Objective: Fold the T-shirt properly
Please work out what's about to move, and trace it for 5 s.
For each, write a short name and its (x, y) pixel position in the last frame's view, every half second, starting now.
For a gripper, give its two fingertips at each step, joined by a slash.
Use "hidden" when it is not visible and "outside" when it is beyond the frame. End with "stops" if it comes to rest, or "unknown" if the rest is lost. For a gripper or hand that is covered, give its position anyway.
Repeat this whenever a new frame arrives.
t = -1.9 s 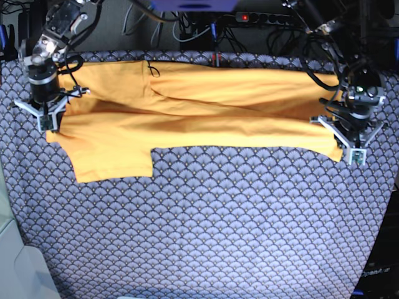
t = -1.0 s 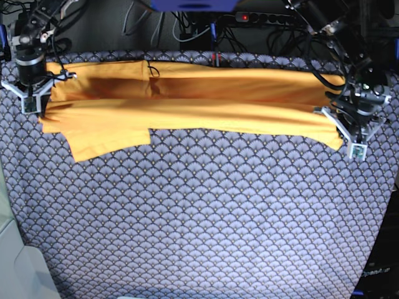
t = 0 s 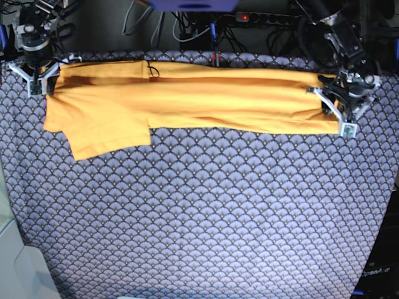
robot's right gripper: (52, 93)/(46, 94) (48, 92)/(35, 93) (12, 103)/(1, 102) (32, 148)/(17, 149) (66, 156)/(51, 158) (84, 156)/(70, 159) (88, 152)/(74, 154) (79, 152)/(78, 152) (62, 145)/(61, 145) (83, 115)/(82, 116) (74, 88)/(72, 89)

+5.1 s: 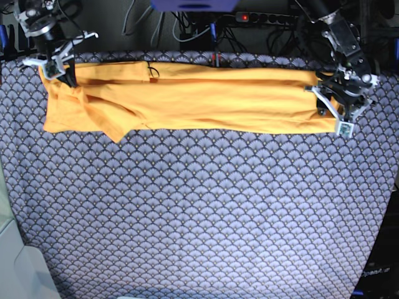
robot's left gripper: (336, 115)/(321, 112) (336, 115)/(321, 112) (336, 115)/(320, 112) (336, 115)/(321, 112) (337, 115)/(322, 112) (359, 115)/(343, 113) (367, 110)/(352, 110) (362, 111)/(344, 111) (351, 109)/(333, 110) (343, 113)/(325, 115) (338, 113)/(320, 116)
robot's right gripper: (75, 84)/(74, 85) (56, 86)/(55, 86) (50, 92)/(49, 93) (57, 104)/(56, 104) (66, 99)/(54, 102) (66, 98)/(54, 101) (51, 104)/(38, 107) stops

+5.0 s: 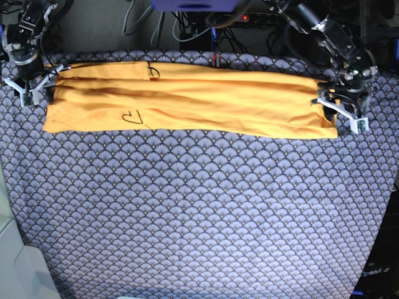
yellow T-shirt: (188, 100) (188, 100) (186, 97) (183, 95) (171, 95) (162, 96) (155, 96) (153, 95) stops
robot's left gripper: (338, 113)/(320, 116) (323, 115)/(321, 115) (339, 98)/(337, 98) (316, 125)/(314, 124) (257, 127)/(255, 126) (189, 116)/(188, 114) (156, 114)/(155, 113) (138, 108)/(137, 107) (140, 114)/(133, 104) (189, 128)/(186, 126) (205, 89)/(204, 89)

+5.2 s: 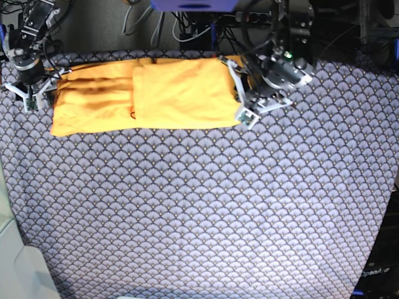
yellow T-shirt: (151, 95) (149, 98) (148, 100) (148, 100) (148, 100) (148, 100) (149, 100) (149, 100) (155, 101) (168, 101) (183, 102)
robot's left gripper: (232, 96)/(232, 96) (231, 106)/(231, 106) (236, 115)/(236, 115) (254, 116)/(254, 116) (269, 115)/(269, 115) (274, 112)/(274, 112) (277, 116)/(277, 116) (294, 115)/(294, 115) (294, 112)/(294, 112) (298, 107)/(298, 107) (321, 108)/(321, 108)
robot's right gripper: (53, 105)/(40, 108) (45, 118)/(32, 120) (38, 127)/(26, 128) (46, 119)/(30, 121) (66, 108)/(51, 109) (67, 104)/(52, 105) (72, 101)/(57, 102) (71, 98)/(69, 98) (82, 107)/(79, 108) (109, 109)/(106, 110) (154, 116)/(152, 119)

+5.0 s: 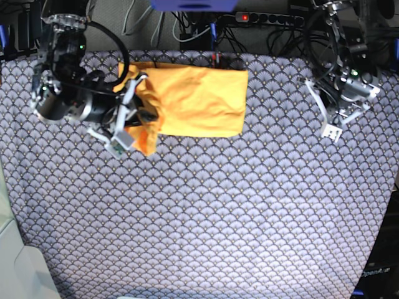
yellow T-shirt: (183, 102) (192, 101) (197, 99) (199, 100) (199, 101) (200, 101) (201, 102) (202, 101) stops
robot's left gripper: (321, 108)/(321, 108) (327, 99)/(327, 99) (351, 95)/(351, 95) (351, 90)/(351, 90) (351, 90)/(350, 90) (351, 90)/(351, 90) (351, 91)/(351, 91) (354, 91)/(353, 91) (357, 88)/(357, 88) (325, 72)/(325, 72) (275, 83)/(275, 83)
robot's right gripper: (154, 116)/(152, 119) (191, 113)/(189, 115) (220, 96)/(218, 98) (223, 101)/(221, 103) (221, 107)/(219, 109) (235, 108)/(221, 128) (203, 103)/(190, 120) (216, 96)/(214, 98) (233, 83)/(231, 86) (186, 109)/(184, 113) (163, 112)/(161, 116)

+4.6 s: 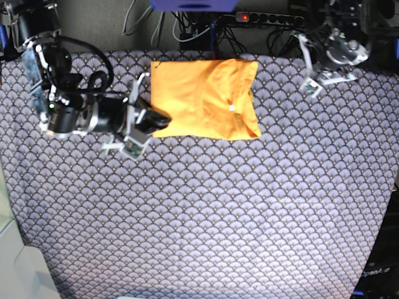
yellow T-shirt: (204, 99) (204, 99) (204, 99) (204, 99) (202, 101) (200, 106) (199, 108) (199, 108) (190, 115) (176, 124) (174, 127)
robot's left gripper: (310, 69)/(310, 69) (272, 86)/(272, 86) (276, 71)/(276, 71) (254, 73)/(254, 73) (244, 97)/(244, 97) (289, 149)/(289, 149) (273, 88)/(273, 88) (250, 88)/(250, 88) (238, 109)/(238, 109) (210, 146)/(210, 146) (221, 162)/(221, 162)
robot's right gripper: (171, 118)/(169, 122) (163, 110)/(161, 114) (163, 110)/(161, 113) (160, 106)/(158, 109) (150, 97)/(148, 100) (134, 99)/(132, 102) (137, 104)/(135, 107) (138, 103)/(136, 106) (137, 101)/(135, 104) (149, 84)/(147, 87) (125, 87)/(123, 90)

